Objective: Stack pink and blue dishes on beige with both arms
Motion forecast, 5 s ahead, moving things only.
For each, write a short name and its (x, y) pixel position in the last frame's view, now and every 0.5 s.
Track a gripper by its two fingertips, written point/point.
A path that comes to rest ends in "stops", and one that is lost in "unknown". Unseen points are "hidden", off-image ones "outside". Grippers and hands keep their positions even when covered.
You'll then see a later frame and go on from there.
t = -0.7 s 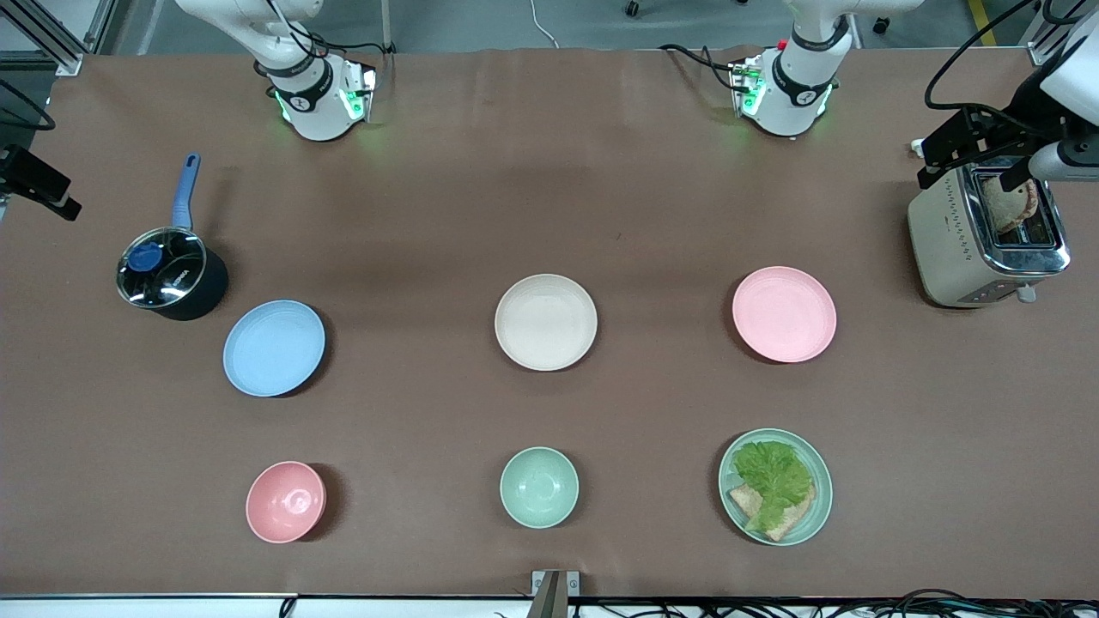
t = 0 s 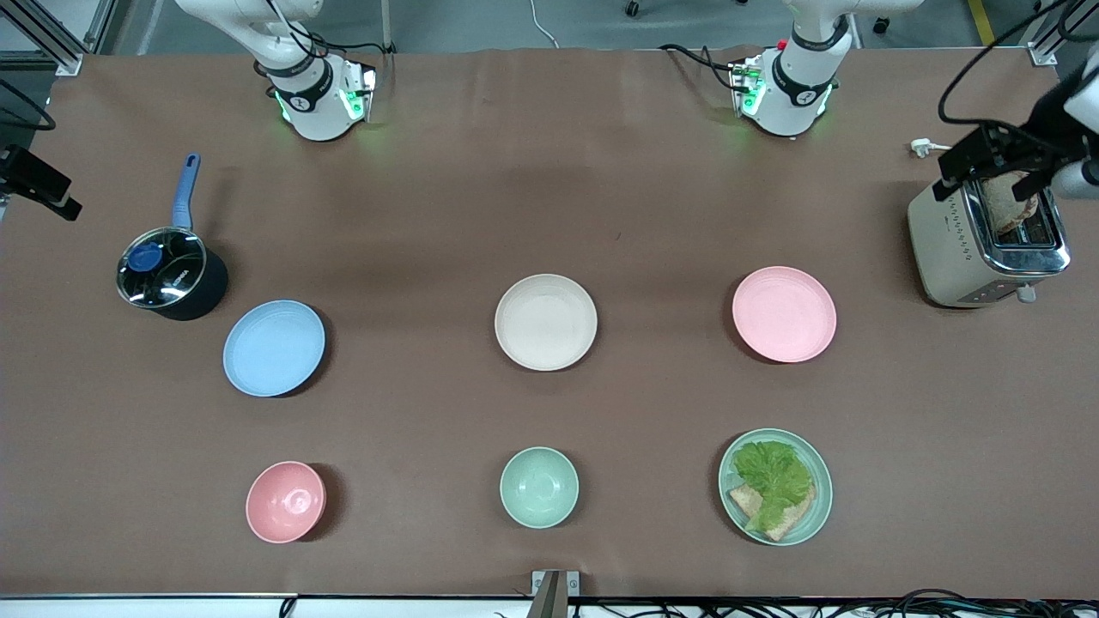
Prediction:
blue plate: (275, 348) (275, 348) (275, 348) (275, 348) (275, 348) (257, 353) (244, 358) (300, 363) (441, 358) (513, 328) (540, 314)
pink plate: (785, 314) (785, 314) (785, 314) (785, 314) (785, 314) (750, 317) (684, 317) (590, 312) (555, 319) stops
robot's left gripper: (939, 197)/(1011, 197) (908, 287)/(969, 288) (847, 327)/(892, 333) (826, 315)/(860, 319) (818, 316)/(832, 317) (829, 328)/(831, 328) (723, 312)/(725, 313) (629, 307)/(632, 307) (595, 310)/(602, 309) (632, 316)/(673, 315) (775, 321)/(835, 322)
robot's right gripper: outside/(75, 215) (33, 242)/(104, 249) (120, 324)/(164, 324) (193, 351)/(222, 348) (226, 350)/(244, 349) (232, 353)/(234, 353) (177, 354)/(179, 354) (249, 351)/(251, 352) (397, 341)/(400, 342) (465, 317)/(468, 318) (502, 300)/(504, 301)

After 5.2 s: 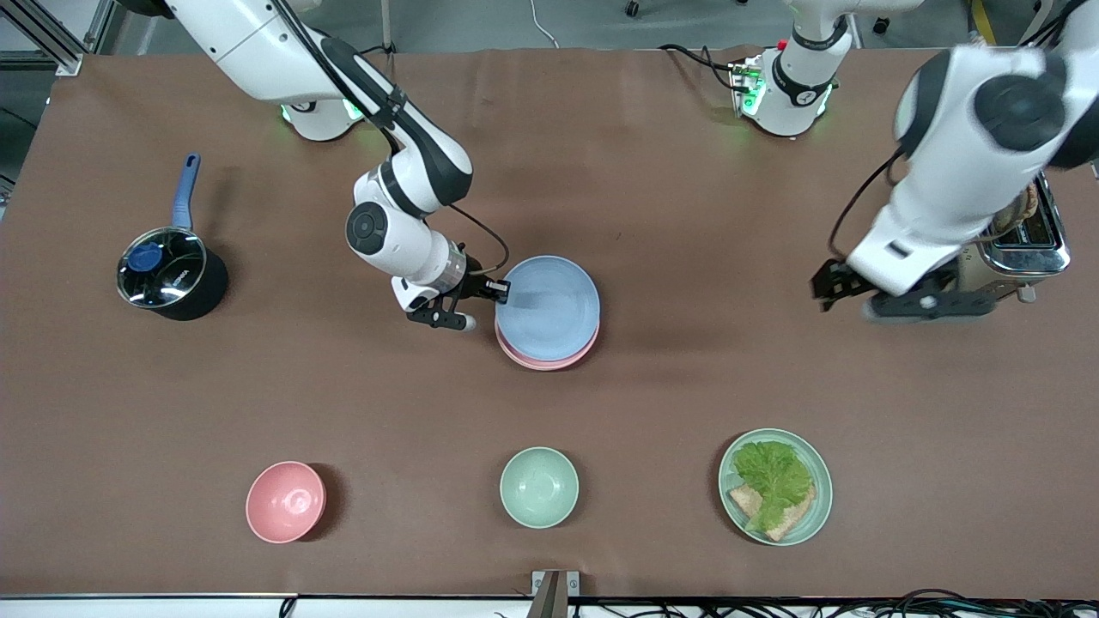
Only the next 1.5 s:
robot's left gripper: (833, 303)/(899, 302) (947, 235)/(1026, 235) (992, 190)/(1076, 188) (1004, 180)/(1083, 177)
robot's right gripper: (501, 298)/(505, 299) (474, 302)/(503, 306) (288, 281)/(340, 292) (58, 235)/(121, 254)

